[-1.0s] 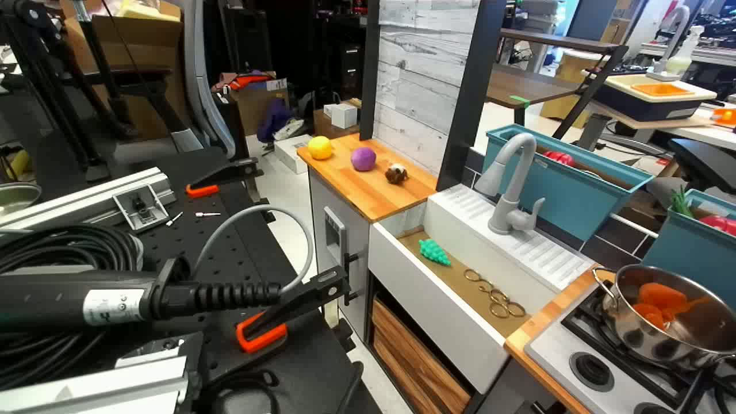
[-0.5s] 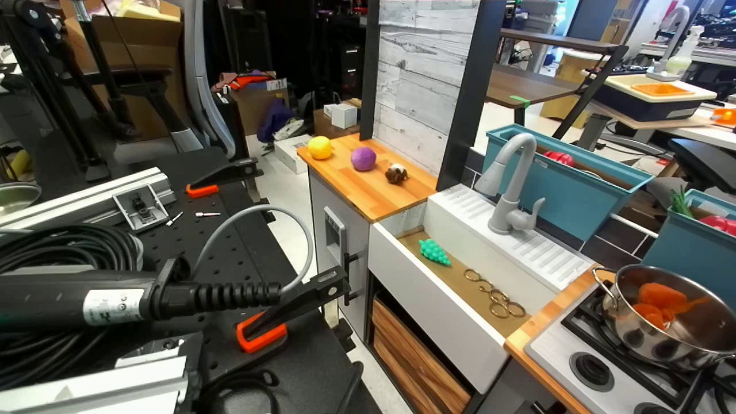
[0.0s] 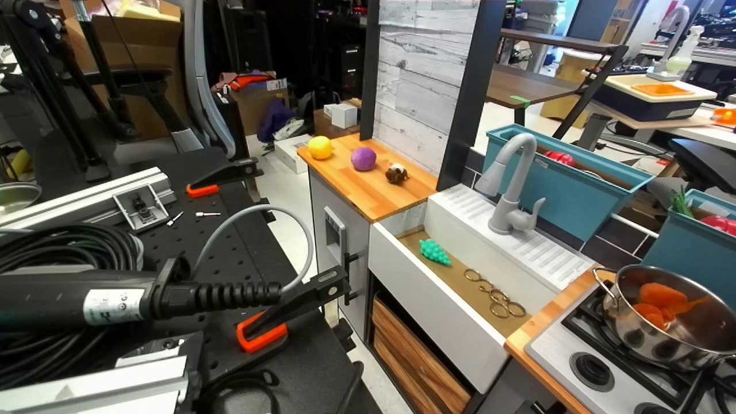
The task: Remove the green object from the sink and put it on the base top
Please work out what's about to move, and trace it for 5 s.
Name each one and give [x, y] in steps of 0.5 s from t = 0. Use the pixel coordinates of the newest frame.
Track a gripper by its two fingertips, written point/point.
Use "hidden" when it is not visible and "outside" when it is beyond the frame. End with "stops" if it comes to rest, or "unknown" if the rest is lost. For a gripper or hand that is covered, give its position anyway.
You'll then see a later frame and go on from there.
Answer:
green toy grapes: [434, 252] [434, 252] [434, 252] [434, 252] [434, 252] [434, 253] [439, 255] [451, 262] [461, 263] [451, 233] [434, 202]
gripper: outside [456, 134]/[423, 111] [450, 210]/[429, 186] [436, 234]/[430, 210] [431, 244]/[431, 221] [433, 256]/[434, 233] [434, 268]/[434, 245] [437, 272]/[437, 260] [443, 269]/[442, 267] [442, 253]/[441, 250] [417, 205]/[416, 203]

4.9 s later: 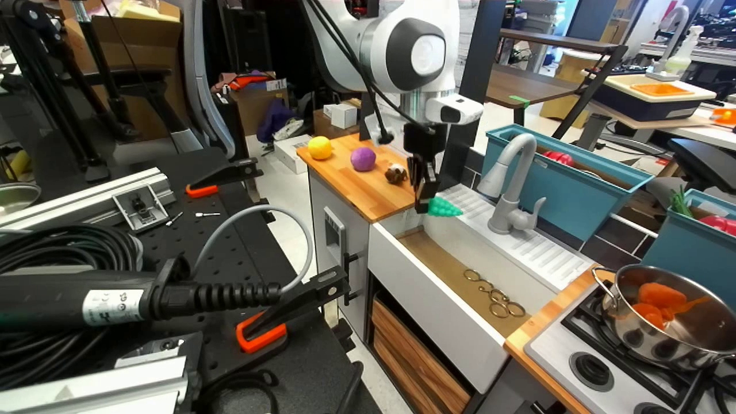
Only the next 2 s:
green toy grapes: [442, 207] [389, 173] [360, 181] [374, 185] [388, 190]
gripper: [423, 212]/[421, 210] [369, 175]/[368, 173] [344, 185]/[343, 182] [362, 201]/[361, 199] [373, 202]/[368, 193]

